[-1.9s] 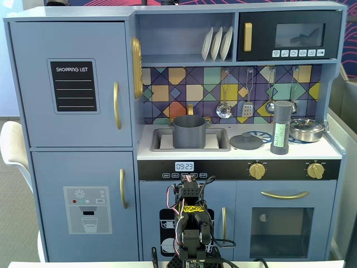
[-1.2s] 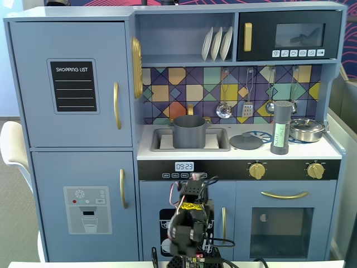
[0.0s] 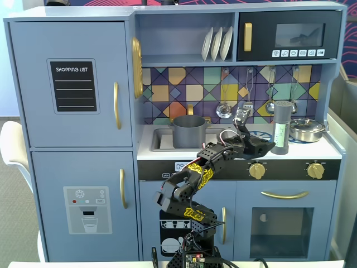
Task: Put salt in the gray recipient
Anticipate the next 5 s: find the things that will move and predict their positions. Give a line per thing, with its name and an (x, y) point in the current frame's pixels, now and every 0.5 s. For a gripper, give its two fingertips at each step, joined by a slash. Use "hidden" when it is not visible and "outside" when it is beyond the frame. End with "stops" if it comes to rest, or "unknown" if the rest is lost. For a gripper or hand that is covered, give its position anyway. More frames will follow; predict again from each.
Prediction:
gray salt shaker with green label: (281, 128) (281, 128) (281, 128) (281, 128) (281, 127) (274, 116) (236, 97) (193, 91) (176, 91) (179, 96) (171, 92)
black robot gripper: (269, 142)/(276, 144) (268, 134)/(282, 135) (271, 130)/(287, 131) (274, 126)/(293, 128) (275, 123)/(294, 124) (269, 112)/(286, 116) (231, 87)/(245, 102) (194, 82)/(195, 99) (181, 83)/(173, 98) (187, 90)/(173, 101) (180, 87)/(165, 98)

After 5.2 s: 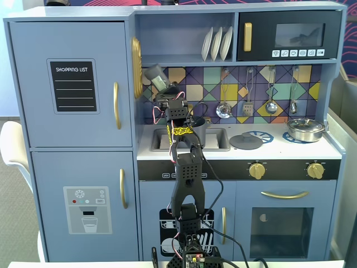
gray salt shaker with green label: (167, 90) (177, 102) (173, 94) (175, 95) (178, 90) (216, 94) (267, 103) (277, 113) (281, 118) (283, 123) (283, 126)
black robot gripper: (176, 85)/(161, 97) (185, 96)/(170, 107) (181, 90)/(167, 100) (182, 91)/(168, 102) (185, 83)/(173, 97) (218, 87)/(218, 99) (262, 97)/(277, 106) (270, 109)/(290, 111) (274, 114)/(294, 115) (276, 121)/(295, 122) (277, 130)/(295, 132)

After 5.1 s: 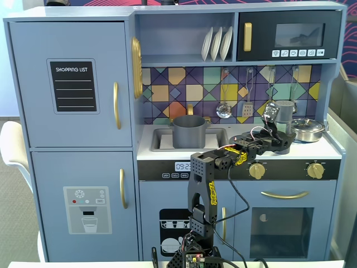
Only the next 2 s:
black robot gripper: (277, 132)/(296, 134) (245, 143)/(261, 145) (205, 157)/(215, 159) (195, 177)/(202, 178) (185, 197)/(189, 197)

